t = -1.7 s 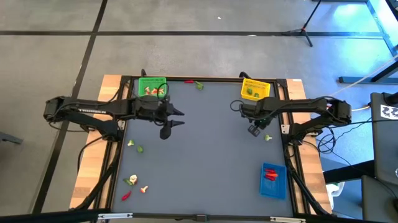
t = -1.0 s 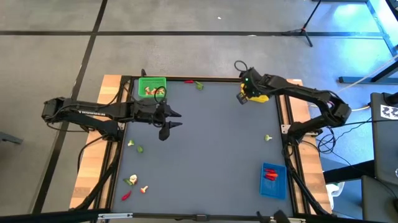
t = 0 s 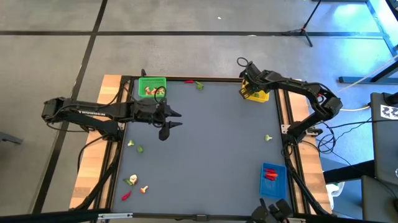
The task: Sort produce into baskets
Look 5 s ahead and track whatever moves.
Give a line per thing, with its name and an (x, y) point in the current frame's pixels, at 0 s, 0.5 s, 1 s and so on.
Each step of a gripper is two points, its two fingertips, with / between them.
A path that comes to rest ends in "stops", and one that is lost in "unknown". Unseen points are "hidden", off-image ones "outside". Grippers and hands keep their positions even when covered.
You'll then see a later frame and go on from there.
green broccoli floret: (140, 149) (140, 149) (140, 149) (140, 149) hidden hidden hidden hidden hidden hidden (189, 121)
robot's left gripper: (182, 116)/(182, 124) (182, 116)/(183, 123) (182, 118)/(182, 125) (177, 129)/(177, 136) (155, 141)/(155, 148) (141, 146)/(140, 153) (140, 146)/(138, 153) (142, 150)/(142, 152) (151, 147)/(151, 149) (180, 131)/(180, 133) (189, 121)/(190, 123)
robot's right gripper: (250, 88)/(254, 85) (231, 95)/(234, 91) (213, 114)/(215, 108) (209, 120)/(211, 113) (209, 119)/(211, 113) (209, 119)/(211, 113) (209, 120)/(211, 113) (209, 120)/(211, 113) (210, 119)/(211, 112) (205, 123)/(207, 113) (199, 122)/(199, 114)

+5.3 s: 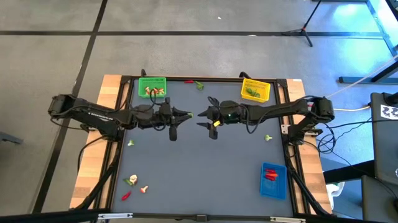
green broccoli floret: (190, 115) (191, 116) (192, 115) (193, 115) (193, 115) (192, 115) (196, 111) (204, 105) (220, 97) hidden hidden
robot's left gripper: (191, 114)/(191, 116) (192, 113)/(192, 115) (193, 116)/(193, 117) (193, 114)/(193, 116) (193, 116)/(193, 118) (193, 115)/(193, 117) (192, 110)/(193, 116) (183, 110)/(184, 117) (178, 113)/(180, 120) stops
robot's right gripper: (197, 124)/(198, 116) (194, 120)/(195, 112) (192, 119)/(193, 112) (192, 118)/(192, 114) (192, 122)/(192, 113) (192, 119)/(192, 114) (192, 115)/(192, 113) (204, 107)/(204, 105) (224, 97)/(224, 96) (238, 92)/(239, 91) (250, 90)/(251, 89)

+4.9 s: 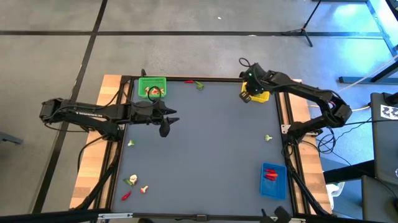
robot's right gripper: (248, 89)/(249, 89) (251, 91)/(252, 91) (253, 93)/(254, 93) (256, 92)/(257, 91) (252, 91)/(253, 90) (249, 89)/(253, 87) (229, 80)/(233, 77) (209, 86)/(214, 81) (199, 84)/(202, 81) (201, 87)/(204, 85) (199, 89)/(201, 87)

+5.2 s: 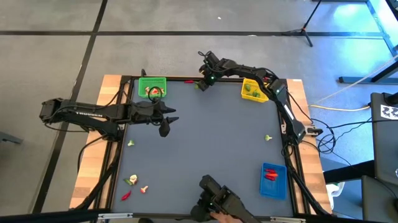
robot's left gripper: (176, 111)/(179, 118) (175, 112)/(178, 118) (176, 111)/(178, 118) (175, 111)/(178, 117) (175, 111)/(178, 117) (175, 110)/(178, 117) (175, 110)/(178, 117) (176, 110)/(178, 117) (178, 108)/(181, 116) (182, 100)/(187, 108) (191, 90)/(195, 97)
robot's right gripper: (199, 88)/(200, 87) (201, 88)/(201, 88) (200, 88)/(201, 85) (198, 89)/(198, 87) (198, 89)/(198, 88) (197, 90)/(197, 88) (197, 89)/(197, 89) (199, 83)/(199, 83) (215, 96)/(216, 94) (221, 105)/(221, 102) (221, 100)/(221, 98)

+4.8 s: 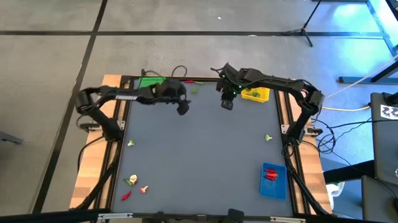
green broccoli floret: (194, 91) (194, 91) (194, 90) (193, 89) (188, 94) (184, 106) (180, 119) (178, 125) (178, 126) stops
robot's left gripper: (187, 94)/(191, 102) (194, 85)/(197, 92) (193, 89)/(195, 93) (195, 89)/(195, 90) (189, 95)/(189, 96) (178, 108)/(179, 109) (179, 120)/(179, 121) (177, 127)/(178, 128) stops
robot's right gripper: (221, 100)/(222, 98) (221, 100)/(221, 98) (221, 100)/(221, 97) (219, 99)/(220, 96) (212, 93)/(213, 91) (203, 95)/(204, 93) (197, 105)/(197, 103) (191, 131)/(190, 124) (186, 132)/(187, 124) (187, 135)/(187, 127) (182, 137)/(182, 128)

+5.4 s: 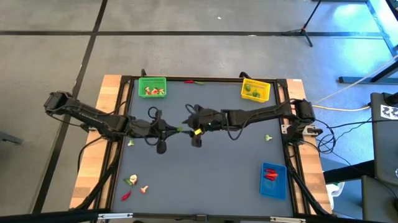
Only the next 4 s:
green broccoli floret: (179, 129) (179, 129) (179, 130) (179, 131) (181, 130) (193, 123) (218, 102) hidden hidden
robot's left gripper: (179, 132)/(179, 133) (179, 130)/(179, 131) (179, 131)/(179, 132) (179, 132)/(179, 133) (179, 130)/(179, 134) (174, 126)/(175, 133) (173, 118)/(176, 124) (173, 113)/(176, 119) (173, 114)/(176, 120)
robot's right gripper: (182, 130)/(183, 122) (183, 138)/(182, 129) (182, 137)/(182, 128) (179, 135)/(179, 131) (180, 134)/(180, 133) (193, 124)/(193, 123) (217, 104)/(217, 103) (246, 85)/(247, 84) (254, 90)/(255, 89)

